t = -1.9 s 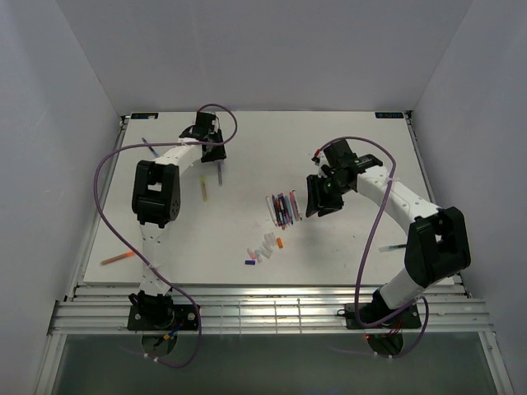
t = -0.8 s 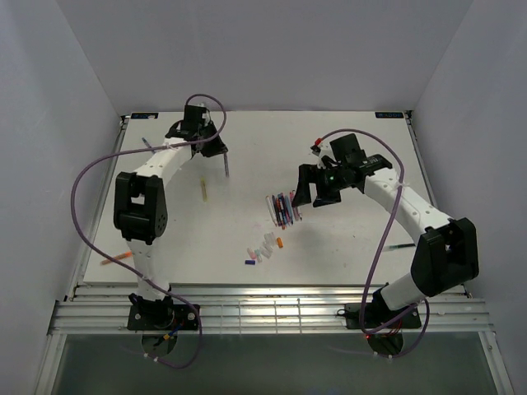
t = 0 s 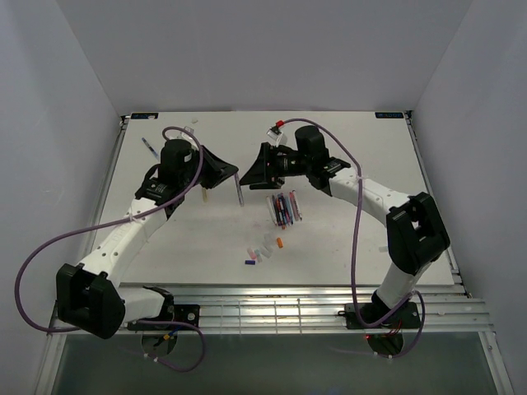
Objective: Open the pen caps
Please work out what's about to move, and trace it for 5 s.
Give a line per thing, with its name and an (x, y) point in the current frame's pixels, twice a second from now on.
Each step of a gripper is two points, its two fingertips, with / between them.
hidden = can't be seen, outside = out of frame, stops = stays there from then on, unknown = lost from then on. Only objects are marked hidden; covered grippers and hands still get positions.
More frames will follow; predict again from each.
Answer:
purple highlighter pen: (239, 189) (246, 189) (272, 215) (296, 192) (309, 187) (308, 191) (306, 198) (306, 202) stops
translucent purple cap: (236, 175) (241, 175) (226, 166) (228, 217) (234, 245) (238, 251) stops
yellow highlighter pen: (203, 188) (203, 188) (203, 188) hidden hidden hidden hidden (203, 188) (203, 188) (206, 191) (226, 210)
translucent yellow cap: hidden hidden (202, 179) hidden hidden hidden hidden hidden (202, 179) (206, 182) (235, 204)
robot's left gripper: (236, 170)/(237, 169) (239, 169)/(240, 168) (224, 162)/(225, 161) (229, 215)/(230, 214) (234, 242)/(235, 241) (237, 251)/(238, 250) (235, 246)/(244, 242) (218, 189)/(232, 181) (184, 170)/(199, 166) (188, 174)/(201, 171) (193, 179)/(206, 175)
robot's right gripper: (239, 182)/(248, 186) (234, 194)/(235, 194) (262, 217)/(264, 216) (292, 180)/(293, 180) (302, 193)/(303, 193) (302, 196)/(304, 196) (299, 202)/(305, 202) (290, 182)/(297, 182) (294, 199)/(301, 199) stops

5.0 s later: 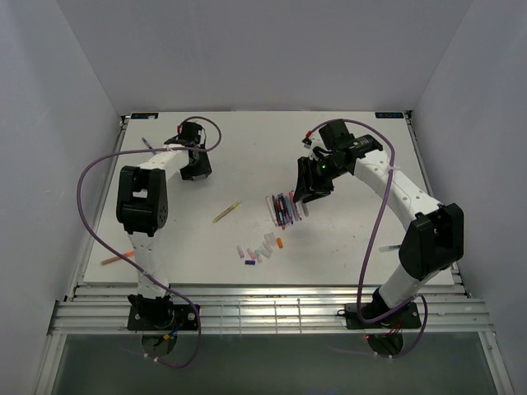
yellow highlighter pen: (227, 211) (240, 226) (248, 235) (250, 237) (250, 238) (250, 238) (249, 236) (248, 235) (232, 218) (244, 179) (270, 184)
translucent yellow cap: (236, 205) (251, 219) (260, 228) (261, 231) (261, 231) (261, 231) (259, 229) (257, 227) (239, 208) (245, 169) (269, 172)
robot's left gripper: (193, 179)/(206, 175) (217, 177)/(231, 174) (241, 202)/(253, 206) (252, 210)/(262, 216) (251, 220)/(261, 228) (252, 225)/(261, 232) (252, 227)/(262, 235) (256, 225)/(258, 227) (241, 208)/(243, 209) (244, 163)/(247, 163) (270, 170)/(272, 169)
robot's right gripper: (294, 200)/(302, 201) (293, 205)/(301, 206) (294, 209)/(302, 210) (294, 210)/(302, 211) (294, 210)/(302, 211) (294, 211)/(302, 212) (294, 212)/(302, 212) (293, 210)/(301, 211) (292, 206)/(300, 207) (285, 202)/(293, 203) (268, 189)/(276, 191)

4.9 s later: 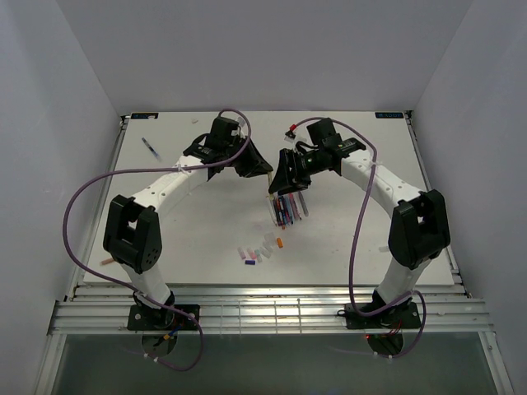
yellow highlighter pen: (270, 184) (272, 184) (272, 195) (266, 194) (265, 196) (268, 209) (266, 210) (261, 210) stops
translucent yellow cap: (269, 173) (267, 170) (252, 173) (232, 185) (226, 214) (227, 244) (230, 246) stops
robot's left gripper: (269, 170)/(271, 169) (266, 171)/(268, 170) (258, 174)/(259, 173) (226, 172)/(227, 171) (221, 222)/(223, 221) (228, 245)/(230, 244) (230, 246)/(232, 245) (226, 251)/(233, 248) (222, 251)/(234, 247) (221, 241)/(233, 237) (223, 231)/(236, 228)
robot's right gripper: (269, 191)/(278, 193) (265, 191)/(266, 192) (267, 193)/(269, 192) (260, 213)/(261, 213) (264, 208)/(265, 208) (265, 214)/(266, 213) (261, 212)/(265, 211) (256, 203)/(262, 201) (276, 167)/(300, 168) (359, 176)/(379, 194) (386, 216)/(404, 238)

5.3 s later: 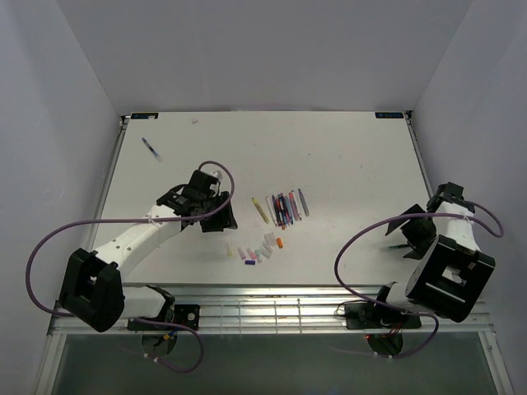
green pen: (403, 246) (403, 247) (403, 248) (361, 202) (286, 183) (271, 183) (266, 185) (258, 184) (267, 184) (300, 191) (314, 192)
clear cap of green pen: (386, 249) (387, 250) (390, 254) (356, 214) (284, 199) (269, 200) (264, 202) (258, 203) (241, 214) (222, 237) (221, 249)
robot's left gripper: (224, 229)/(236, 226) (223, 229)/(237, 226) (221, 229)/(235, 226) (232, 221)/(244, 219) (261, 203)/(271, 201) (263, 208)/(273, 206) (266, 209)/(268, 209) (261, 208)/(263, 208) (250, 214)/(252, 214) (221, 234)/(223, 234) (219, 248)/(222, 247)
robot's right gripper: (388, 236)/(405, 256) (391, 244)/(407, 261) (400, 249)/(403, 252) (359, 205)/(360, 205) (278, 191)/(278, 192) (268, 190)/(268, 190) (264, 193)/(265, 193) (256, 190)/(256, 191) (238, 151)/(238, 151) (296, 194)/(297, 194) (314, 202)/(315, 202)

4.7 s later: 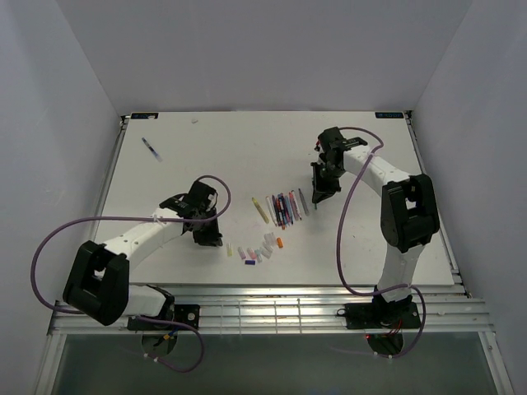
green pen: (315, 192) (312, 194) (309, 198) stops
blue pen: (152, 149) (152, 149) (152, 149) (152, 149) (152, 149) (152, 149) (152, 149) (152, 149) (181, 140) (244, 167) (266, 189)
clear cap of blue pen: (158, 157) (158, 157) (158, 157) (158, 157) (158, 157) (158, 157) (158, 157) (157, 157) (186, 147) (241, 179) (259, 202)
robot's left gripper: (218, 244)/(220, 244) (217, 251)/(223, 249) (213, 251)/(224, 248) (201, 176)/(218, 169) (143, 157)/(156, 148) (139, 142)/(152, 133) (146, 149)/(155, 144) (151, 151)/(153, 150) (171, 144)/(172, 143) (258, 173)/(259, 173) (269, 191)/(270, 191)
robot's right gripper: (314, 202)/(315, 202) (314, 205)/(315, 205) (310, 205)/(315, 204) (301, 187)/(314, 187) (283, 178)/(296, 183) (282, 177)/(294, 182) (289, 186)/(301, 191) (293, 188)/(305, 192) (293, 181)/(306, 185) (285, 170)/(296, 176) (273, 177)/(284, 185)

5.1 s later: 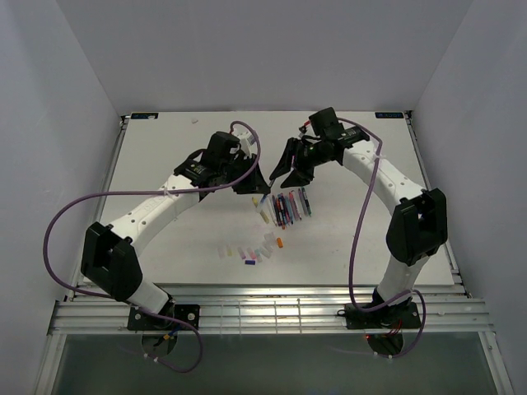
blue pen: (267, 193) (268, 194) (270, 195) (271, 193) (276, 183) (286, 166) (311, 183) (322, 192) (321, 195) (313, 198) (309, 199)
clear cap of blue pen: (260, 206) (263, 208) (266, 209) (266, 207) (261, 220) (252, 241) (236, 238) stops
robot's left gripper: (268, 191)/(269, 191) (270, 194)/(271, 194) (260, 204)/(270, 204) (265, 211)/(271, 210) (267, 209)/(268, 209) (256, 247)/(258, 247) (230, 234)/(232, 234) (231, 233)/(234, 233) (229, 235)/(235, 234) (222, 232)/(236, 229) (167, 212)/(183, 192)
robot's right gripper: (271, 178)/(281, 185) (267, 188)/(268, 189) (266, 188)/(267, 189) (264, 188)/(265, 189) (264, 184)/(265, 185) (283, 152)/(284, 153) (309, 186)/(311, 186) (321, 189)/(322, 189) (320, 193)/(321, 193) (309, 194)/(317, 194) (289, 175)/(298, 176)

